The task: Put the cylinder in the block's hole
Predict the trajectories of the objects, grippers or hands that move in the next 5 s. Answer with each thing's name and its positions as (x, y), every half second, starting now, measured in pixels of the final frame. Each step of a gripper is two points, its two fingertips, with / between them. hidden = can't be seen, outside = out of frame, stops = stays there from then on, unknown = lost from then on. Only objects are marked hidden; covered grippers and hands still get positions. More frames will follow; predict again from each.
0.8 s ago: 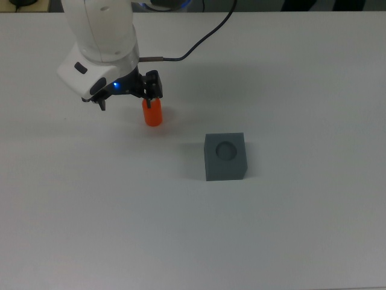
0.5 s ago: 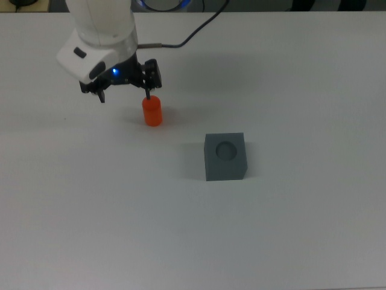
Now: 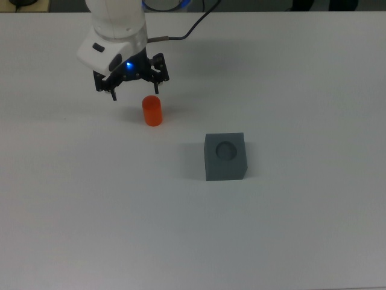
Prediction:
orange cylinder: (152, 111) (152, 111) (151, 112) (149, 113) (163, 116) (194, 130) (224, 139) (233, 139) (230, 140) (228, 142) (228, 143)
gripper: (117, 98)/(155, 92) (131, 105)/(166, 97) (134, 115)/(163, 108) (140, 115)/(158, 110) (148, 117)/(167, 113) (184, 131)/(205, 129) (217, 138)/(238, 135) (222, 138)/(243, 135) (220, 139)/(241, 135) (219, 140)/(239, 136) (210, 142)/(240, 138)

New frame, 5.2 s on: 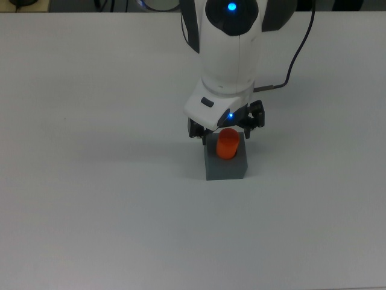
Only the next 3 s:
gripper: (206, 141)/(246, 135) (154, 131)/(196, 128) (102, 105)/(146, 104) (100, 97)/(143, 96) stops

